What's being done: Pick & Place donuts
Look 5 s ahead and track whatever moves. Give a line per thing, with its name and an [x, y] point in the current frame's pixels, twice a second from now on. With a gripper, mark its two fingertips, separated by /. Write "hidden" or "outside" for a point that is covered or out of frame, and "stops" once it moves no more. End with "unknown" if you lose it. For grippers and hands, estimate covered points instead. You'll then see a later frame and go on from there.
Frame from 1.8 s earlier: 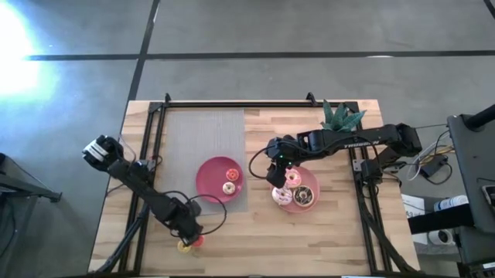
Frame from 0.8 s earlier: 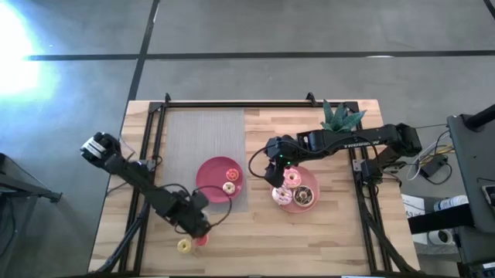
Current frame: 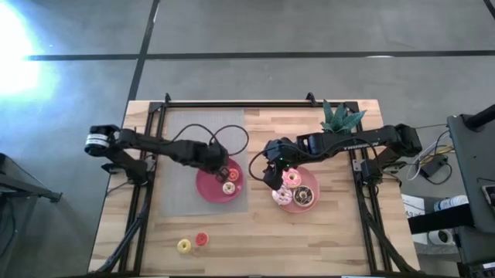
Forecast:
small yellow donut: [184, 246] [184, 246] [184, 246] [184, 246] hidden hidden hidden hidden hidden [210, 176] [211, 177]
robot's left gripper: [219, 165]/[219, 165] [218, 165]/[221, 168] [213, 194]/[215, 201] [187, 234]/[187, 241] [184, 240]/[184, 247] [184, 241]/[184, 245] [207, 210]/[207, 210] [210, 172]/[210, 172] [207, 174]/[210, 178] [204, 171]/[207, 176] [208, 170]/[210, 176]
robot's right gripper: [264, 171]/[268, 164] [263, 171]/[266, 164] [263, 171]/[266, 164] [261, 171]/[264, 164] [260, 170]/[263, 163] [260, 170]/[263, 163] [260, 170]/[263, 163] [260, 171]/[263, 163] [260, 170]/[263, 163] [258, 173]/[260, 166] [228, 182]/[230, 178]

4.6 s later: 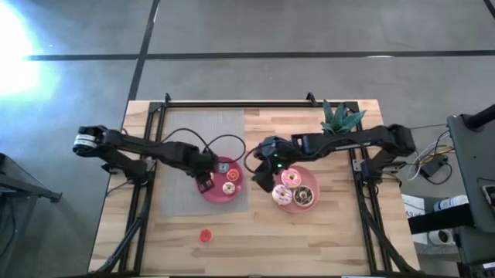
robot's left gripper: [205, 170]/[208, 176] [207, 170]/[210, 176] [205, 176]/[208, 181] [202, 177]/[205, 182] [200, 199]/[201, 205] [204, 228]/[204, 236] [206, 235]/[207, 243] [210, 242]/[212, 250] [208, 238]/[210, 246] [208, 235]/[210, 240] [216, 230]/[216, 230]
robot's right gripper: [253, 178]/[256, 172] [224, 183]/[226, 179] [207, 185]/[210, 181] [212, 179]/[215, 174] [227, 178]/[229, 172] [260, 173]/[263, 167] [282, 173]/[285, 167] [285, 173]/[289, 168] [285, 173]/[288, 168] stops

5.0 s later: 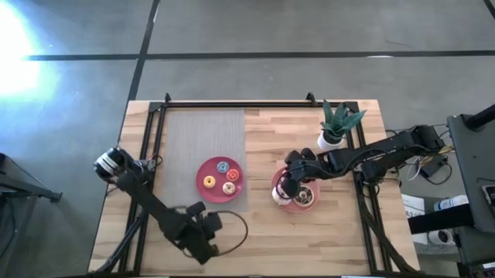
robot's left gripper: [216, 230]/[216, 230] [217, 176]/[217, 176] [215, 170]/[217, 173] [220, 175]/[224, 182] [221, 189]/[223, 197] [227, 177]/[225, 184] [205, 164]/[203, 171] [195, 165]/[193, 172] [193, 157]/[192, 164] [193, 155]/[194, 161] [196, 160]/[195, 168]
robot's right gripper: [282, 175]/[285, 170] [279, 174]/[282, 170] [279, 174]/[282, 170] [280, 181]/[282, 176] [305, 180]/[306, 176] [321, 177]/[320, 172] [325, 163]/[325, 159] [323, 163]/[324, 158] [320, 166]/[321, 161] stops

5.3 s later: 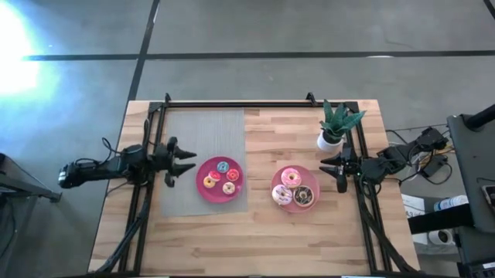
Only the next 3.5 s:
robot's right gripper: [320, 167]/[321, 162] [320, 167]/[321, 162] [320, 167]/[321, 162] [317, 177]/[315, 171] [313, 172]/[312, 166] stops

